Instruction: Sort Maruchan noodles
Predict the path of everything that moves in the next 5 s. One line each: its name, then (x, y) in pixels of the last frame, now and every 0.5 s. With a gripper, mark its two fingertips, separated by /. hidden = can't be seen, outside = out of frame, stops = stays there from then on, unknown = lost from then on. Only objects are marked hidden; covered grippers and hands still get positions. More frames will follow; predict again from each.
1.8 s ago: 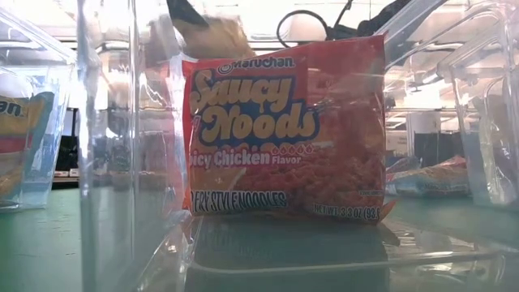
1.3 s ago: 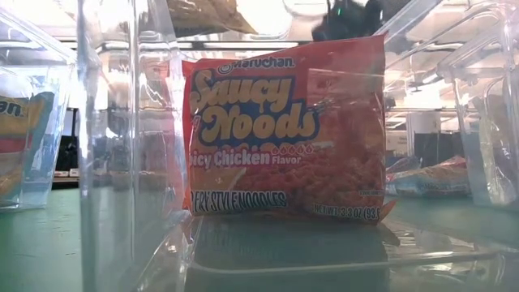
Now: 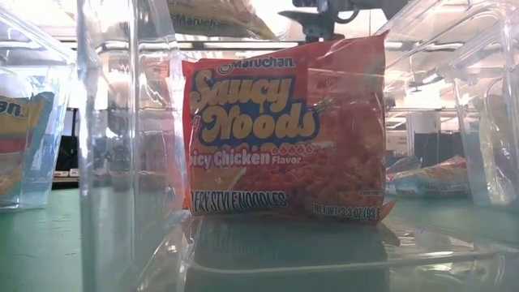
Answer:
yellow Maruchan noodle packet: (216, 15) hidden hidden hidden hidden hidden hidden hidden (361, 5) hidden hidden

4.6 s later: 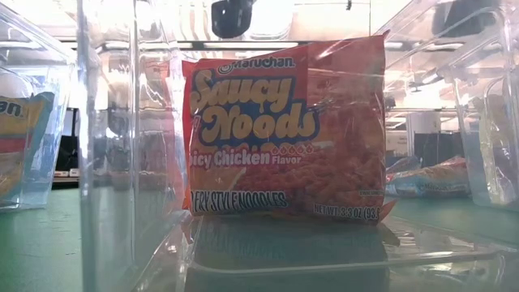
left gripper: outside outside outside outside outside outside outside (191, 9)/(302, 18) (174, 44)/(279, 59) (175, 97)/(251, 104) (178, 146)/(247, 146)
right gripper: outside outside outside outside outside outside (492, 51)/(517, 46) (426, 41)/(491, 36) (360, 73)/(428, 73) (320, 122)/(377, 122) (316, 130)/(373, 130)

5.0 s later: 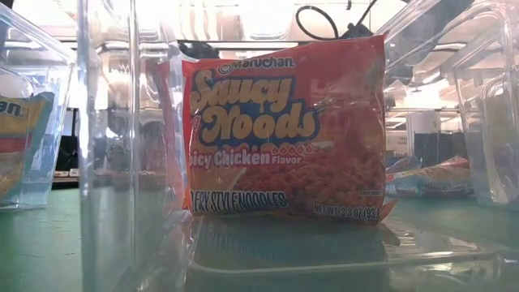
left gripper: (178, 146)/(247, 146) (185, 163)/(247, 163) (193, 166)/(247, 166) (198, 166)/(247, 166) (199, 166)/(247, 166) (199, 166)/(247, 166) (199, 166)/(247, 166) (199, 169)/(245, 169) stops
right gripper: (316, 130)/(373, 130) (316, 133)/(373, 133) (309, 141)/(366, 141) (295, 158)/(348, 158) (286, 166)/(337, 166) (284, 166)/(332, 166) (284, 166)/(332, 166) (284, 169)/(327, 169) (284, 170)/(324, 170) (287, 170)/(324, 170) (294, 170)/(318, 170)

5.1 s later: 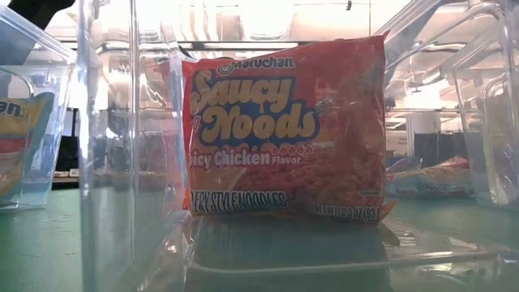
red Saucy Noods packet: (285, 131) (285, 131) (285, 131) (285, 131) (285, 131) (285, 131) (295, 132) (306, 133) (310, 134) (310, 134) (313, 138)
red Saucy Noods packet: hidden hidden hidden hidden (312, 31) hidden hidden (385, 6) (384, 15) (382, 30) (381, 50)
clear plastic bin: (296, 146) (296, 146) (296, 146) (296, 146) (296, 146) (296, 146) (315, 145) (338, 145) (348, 144) (351, 142) (353, 141)
left gripper: (199, 170)/(243, 170) (199, 161)/(243, 161) (200, 151)/(243, 151) (207, 138)/(243, 138) (207, 138)/(243, 138) (207, 138)/(243, 138) (213, 139)/(248, 139) (220, 141)/(253, 141) stops
right gripper: (296, 170)/(316, 170) (300, 168)/(314, 168) (304, 158)/(312, 159) (306, 110)/(313, 116) (318, 28)/(319, 46) outside outside outside outside outside outside

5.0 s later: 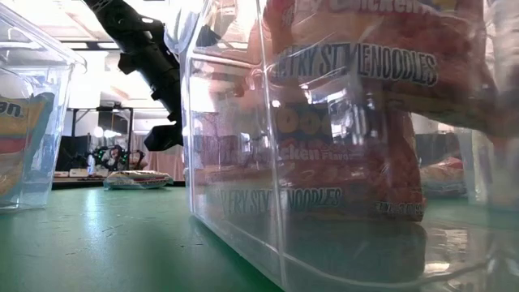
red Saucy Noods packet: (381, 50) (376, 60) (375, 77) (375, 95) (375, 114) stops
left gripper: (223, 142)/(255, 142) (223, 142)/(255, 142) (225, 140)/(259, 140) (228, 137)/(263, 137) (231, 134)/(267, 134) (243, 93)/(284, 93) outside outside outside outside outside

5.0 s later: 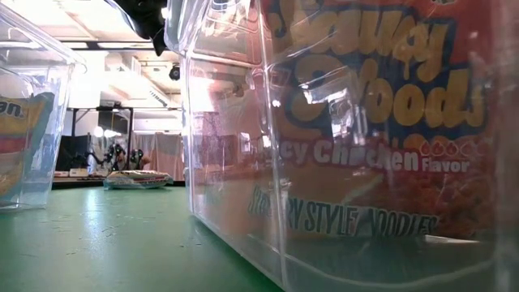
left gripper: outside outside outside outside outside outside outside (272, 114)/(296, 105) (259, 154)/(284, 150) (236, 164)/(267, 164) (228, 166)/(260, 166)

